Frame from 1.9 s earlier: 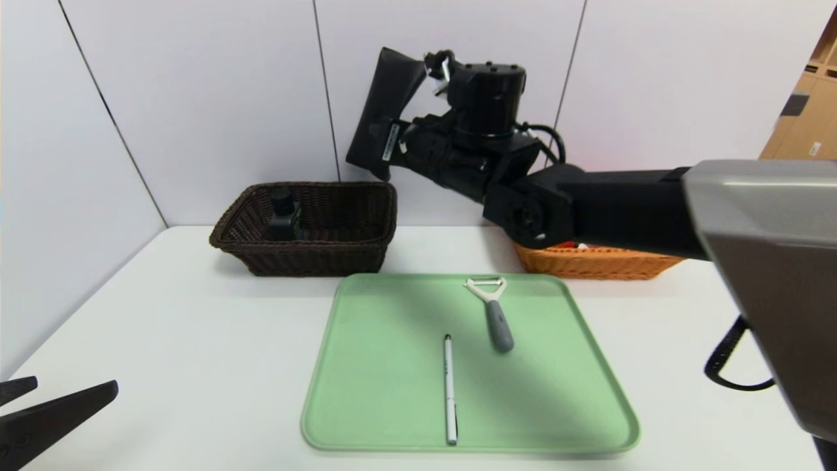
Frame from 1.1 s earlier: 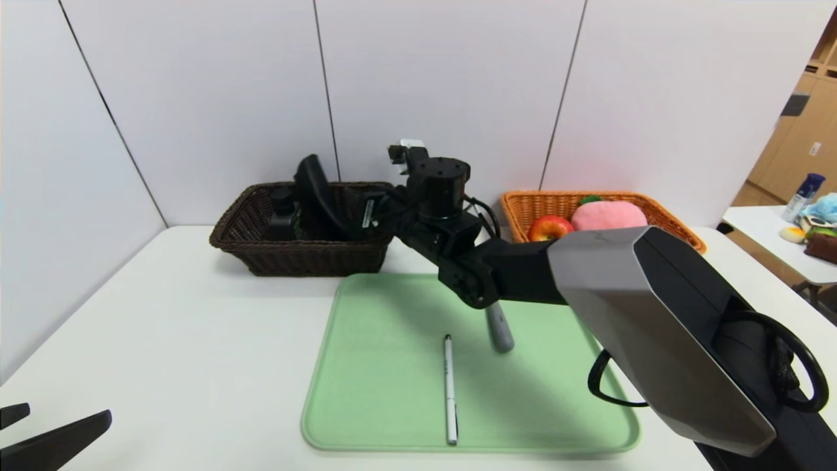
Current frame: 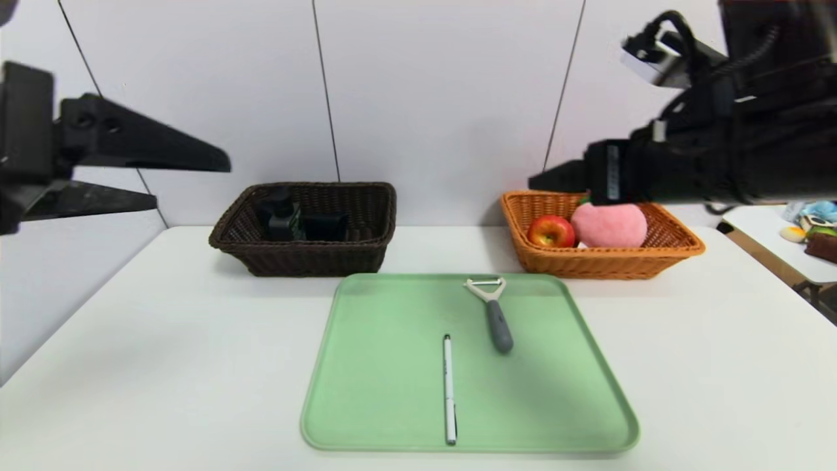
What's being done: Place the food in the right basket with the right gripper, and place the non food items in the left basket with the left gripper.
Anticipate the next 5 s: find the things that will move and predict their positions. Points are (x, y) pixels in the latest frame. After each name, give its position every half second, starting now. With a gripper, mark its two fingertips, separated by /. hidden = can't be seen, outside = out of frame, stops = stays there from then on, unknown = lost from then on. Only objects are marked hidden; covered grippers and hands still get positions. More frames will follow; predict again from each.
white pen: (450, 390) (450, 390) (450, 390) (450, 390) (450, 390) (450, 390) (450, 390) (450, 390) (450, 390) (453, 333) (455, 275)
left gripper: (229, 164)/(157, 201) (428, 296)/(336, 295) (485, 353)/(393, 353) (485, 376)/(398, 371) (482, 384)/(402, 377) (477, 390)/(410, 382) (471, 396)/(418, 387) (456, 394)/(441, 391) (456, 394)/(442, 391) (459, 335)/(445, 334) (462, 276)/(447, 277)
right gripper: (528, 182)/(539, 178) (685, 307)/(691, 302) (716, 356)/(720, 351) (699, 346)/(703, 341) (657, 313)/(662, 309) (659, 323)/(663, 319) (660, 334)/(664, 330) (662, 335)/(666, 331) (666, 332)/(670, 328) (667, 338)/(671, 334) (669, 343)/(673, 339)

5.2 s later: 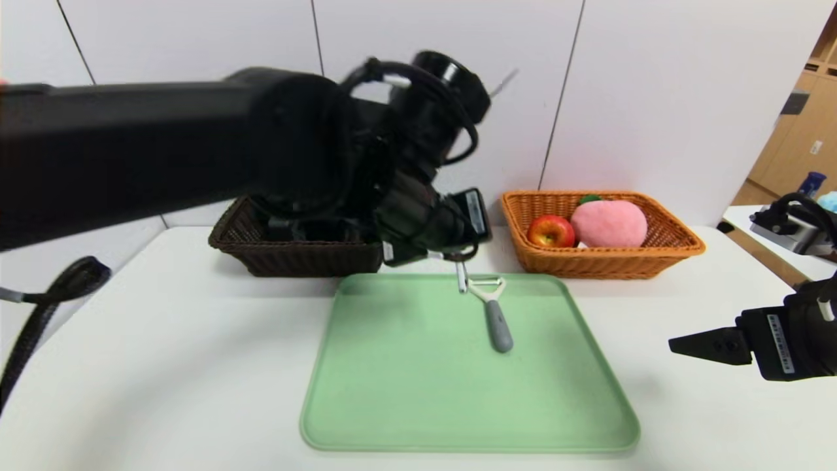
white pen: (456, 253) (393, 217) (337, 189) (341, 218) (348, 231) hidden hidden hidden (349, 233) stops
left gripper: (463, 253)/(449, 254) (398, 216)/(386, 219) (342, 187)/(332, 191) (347, 202)/(321, 212) (366, 184)/(326, 205) (462, 269)/(397, 278) (526, 323)/(451, 329) (536, 337)/(475, 348) (528, 345)/(485, 357) (521, 345)/(487, 357) (513, 345)/(489, 356)
right gripper: (670, 345)/(674, 341) (674, 344)/(678, 340) (679, 343)/(683, 339) (678, 348)/(682, 344) (681, 357)/(685, 352) (686, 372)/(690, 368) (691, 383)/(694, 378) (695, 389)/(699, 384) (697, 394)/(701, 390) (698, 397)/(702, 393) (699, 400)/(703, 396)

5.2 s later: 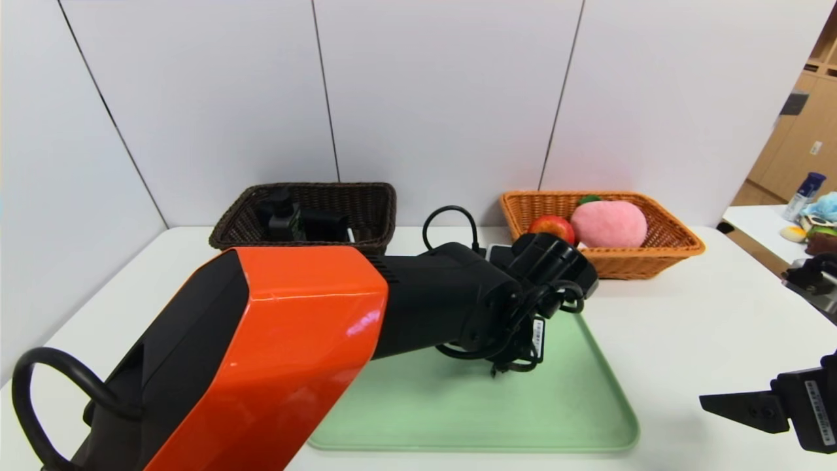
peeler with gray handle: hidden hidden (467, 239) (378, 177) (356, 199) (370, 226) stops
left gripper: (510, 345)/(490, 356) (499, 323)/(477, 333) (480, 255)/(458, 263) (386, 182)/(367, 190) (362, 198)/(342, 207) (370, 204)/(336, 220) (342, 160)/(300, 179) (184, 177)/(169, 186) outside outside outside
right gripper: (700, 402)/(704, 398) (701, 403)/(705, 399) (701, 402)/(705, 398) (701, 400)/(705, 396) (703, 398)/(706, 394) (703, 396)/(707, 392) (707, 375)/(711, 369) (740, 299)/(744, 294) outside outside outside

